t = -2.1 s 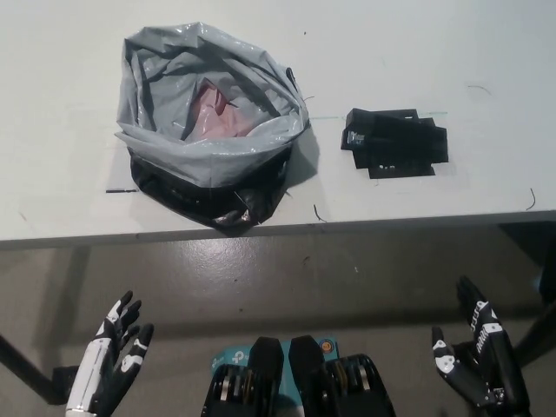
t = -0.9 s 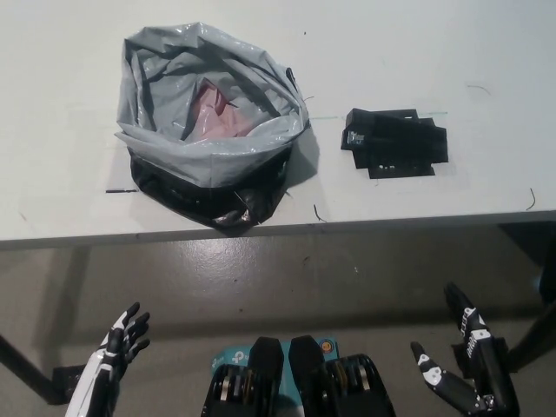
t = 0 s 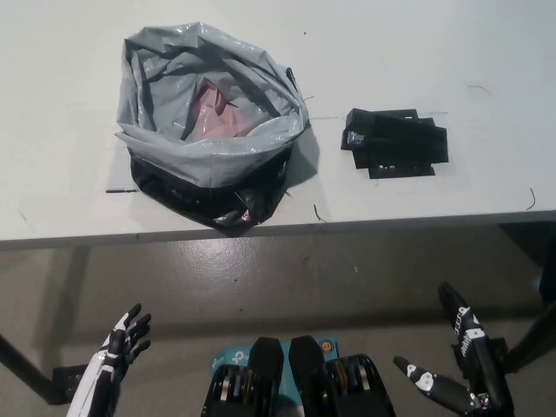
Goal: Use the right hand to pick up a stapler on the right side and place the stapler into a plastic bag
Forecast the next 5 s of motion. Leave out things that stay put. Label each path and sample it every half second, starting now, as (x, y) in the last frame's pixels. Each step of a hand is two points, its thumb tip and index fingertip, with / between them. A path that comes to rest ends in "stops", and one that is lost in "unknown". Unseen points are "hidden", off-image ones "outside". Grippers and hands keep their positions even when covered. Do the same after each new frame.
left hand: (119, 332)/(139, 306) (97, 324)/(116, 299) (67, 308)/(85, 285) (68, 308)/(86, 286) (70, 309)/(88, 287) (73, 312)/(90, 291) (81, 321)/(99, 300) (87, 333)/(105, 312) stops
right hand: (397, 360)/(445, 286) (403, 357)/(455, 281) (414, 350)/(471, 275) (415, 346)/(472, 272) (417, 345)/(475, 271) (419, 342)/(478, 269) (418, 344)/(476, 271) (422, 345)/(481, 275) (424, 342)/(484, 275) (423, 337)/(484, 271) (415, 337)/(471, 269)

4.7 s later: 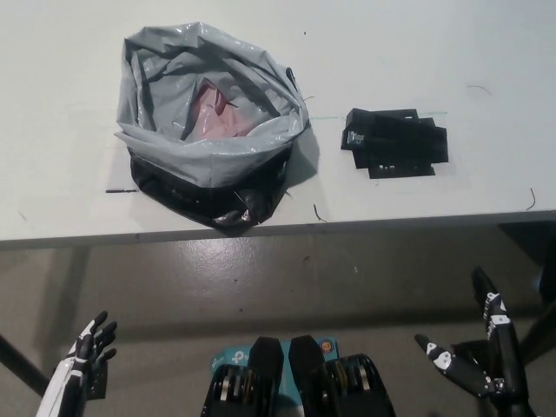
left hand: (88, 336)/(105, 314) (89, 332)/(106, 310) (91, 331)/(107, 309) (93, 331)/(109, 309) (98, 327)/(113, 305) (101, 324)/(117, 301) (105, 326)/(120, 301) (112, 326)/(127, 300) (118, 325)/(132, 298) (120, 324)/(134, 298) (121, 321)/(135, 295)
right hand: (418, 338)/(478, 269) (413, 337)/(467, 269) (433, 281)/(498, 196) (446, 161)/(514, 59) (412, 80)/(452, 0) (394, 98)/(393, 31) (394, 148)/(388, 89) (392, 169)/(389, 113) (388, 160)/(388, 114) (380, 148)/(388, 112) (381, 131)/(406, 109)

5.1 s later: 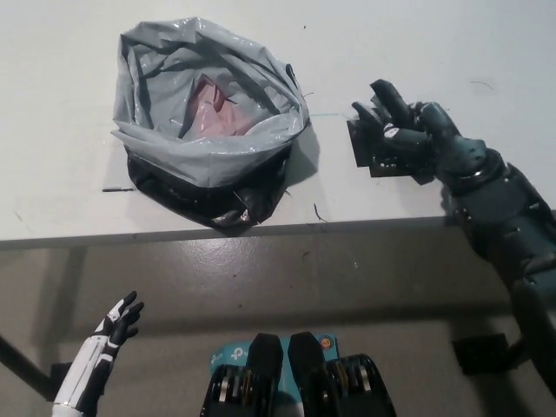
black stapler: (402, 132) (421, 122) (384, 38) hidden (229, 45) (223, 80) (226, 124) (228, 133) stops
left hand: (122, 321)/(135, 294) (122, 324)/(135, 298) (122, 325)/(135, 299) (124, 328)/(137, 301) (127, 331)/(140, 303) (129, 332)/(142, 304) (135, 331)/(147, 303) (141, 327)/(153, 299) (143, 329)/(155, 301) (144, 325)/(156, 298) (147, 308)/(159, 282)
right hand: (381, 127)/(410, 109) (416, 104)/(440, 111) (366, 30)/(394, 32) (331, 0)/(358, 0) (217, 9)/(247, 12) (207, 77)/(229, 49) (203, 108)/(208, 39) (214, 96)/(208, 10) (232, 21)/(254, 1) (291, 95)/(320, 0) (344, 201)/(390, 136)

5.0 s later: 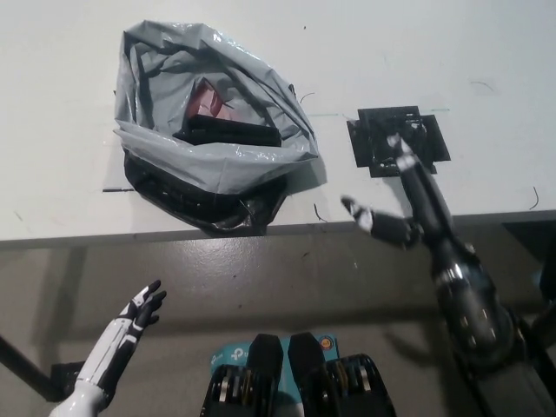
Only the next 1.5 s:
left hand: (147, 308)/(159, 282) (149, 277)/(162, 252) (139, 293)/(152, 266) (133, 302)/(146, 275)
right hand: (344, 201)/(390, 136) (394, 295)/(453, 186) (410, 319)/(465, 235) (420, 334)/(473, 264)

